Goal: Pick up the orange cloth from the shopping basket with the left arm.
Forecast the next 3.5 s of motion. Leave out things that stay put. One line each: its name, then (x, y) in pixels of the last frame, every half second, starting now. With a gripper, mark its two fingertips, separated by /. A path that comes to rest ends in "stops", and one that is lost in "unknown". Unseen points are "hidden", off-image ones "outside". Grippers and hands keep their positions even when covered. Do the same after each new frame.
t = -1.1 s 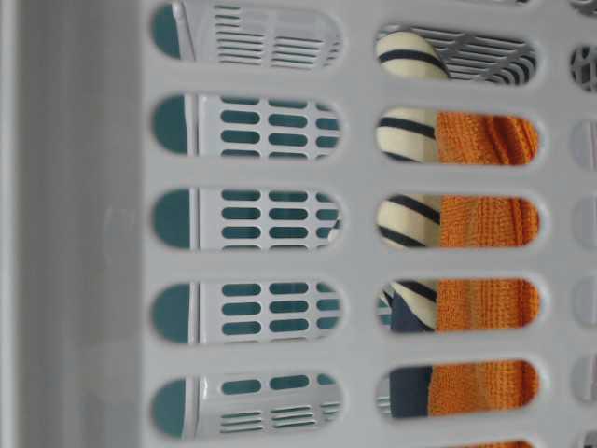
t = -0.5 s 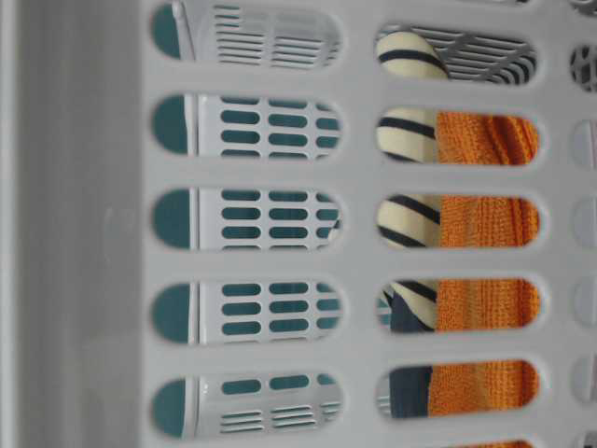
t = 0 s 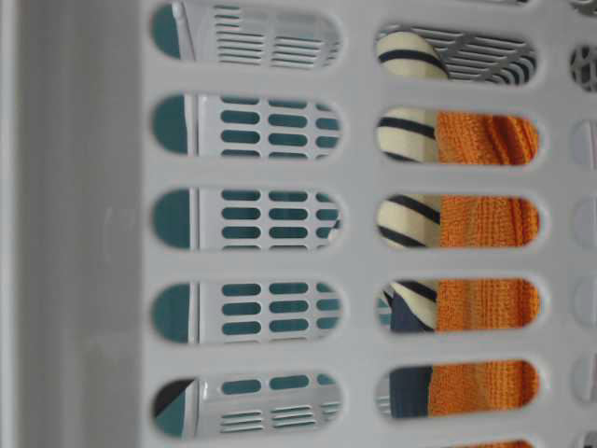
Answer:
black robot gripper: (213, 364)/(173, 355) (340, 334)/(299, 319) (468, 305)/(425, 284) (543, 287)/(499, 263) outside outside outside outside

